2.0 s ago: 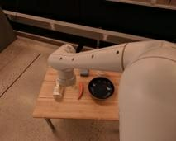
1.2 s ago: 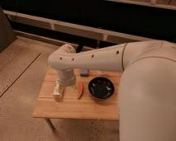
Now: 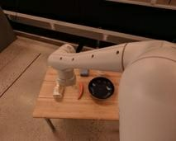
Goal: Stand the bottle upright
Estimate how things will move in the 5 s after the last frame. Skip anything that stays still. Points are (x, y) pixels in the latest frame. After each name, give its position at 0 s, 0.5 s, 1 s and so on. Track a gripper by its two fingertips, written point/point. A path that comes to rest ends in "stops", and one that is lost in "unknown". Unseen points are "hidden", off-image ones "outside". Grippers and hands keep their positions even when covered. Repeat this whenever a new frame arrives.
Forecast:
robot's right gripper: (61, 93)/(78, 91) (61, 92)/(78, 90) (57, 75)/(75, 72) (56, 70)/(73, 67) (57, 65)/(74, 63) (59, 63)/(75, 61) (62, 65)/(77, 63) (58, 65)/(71, 63) (56, 58)/(69, 60) (54, 58)/(68, 61) (45, 63)/(59, 66)

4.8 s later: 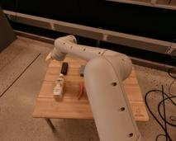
white labelled bottle: (59, 88) (59, 88) (59, 88) (59, 88) (59, 87) (60, 87) (58, 89) (58, 89) (58, 89) (57, 88) (53, 87)
robot's right gripper: (47, 61)/(61, 64) (46, 67)/(60, 68) (46, 70)/(60, 70) (46, 73)/(60, 72) (50, 73)/(63, 73) (50, 73)/(63, 77) (53, 70)/(66, 74) (51, 73)/(64, 75) (52, 75)/(65, 77) (52, 77)/(64, 79) (56, 78)/(59, 78)

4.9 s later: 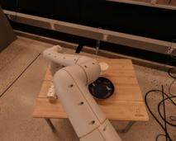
white labelled bottle: (54, 88) (52, 82) (49, 75) (50, 74) (51, 75) (53, 74) (53, 74) (53, 74) (51, 74) (47, 73) (44, 71)
robot's right gripper: (55, 79)/(60, 79) (56, 73)/(57, 74) (49, 63)/(50, 63) (48, 61)/(49, 61) (48, 62)/(49, 61) (48, 61)/(49, 61) (48, 60)/(50, 60) (49, 60)/(50, 60) (49, 60)/(50, 60) (44, 60)/(45, 59) (40, 55)/(41, 55)

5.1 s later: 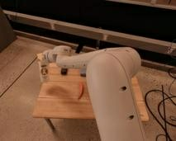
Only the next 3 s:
robot's right gripper: (40, 55)/(41, 55) (41, 66)/(42, 66) (44, 68)/(45, 67) (41, 61)/(41, 60) (40, 56)/(41, 55) (42, 58)/(42, 57) (43, 59)/(44, 59)

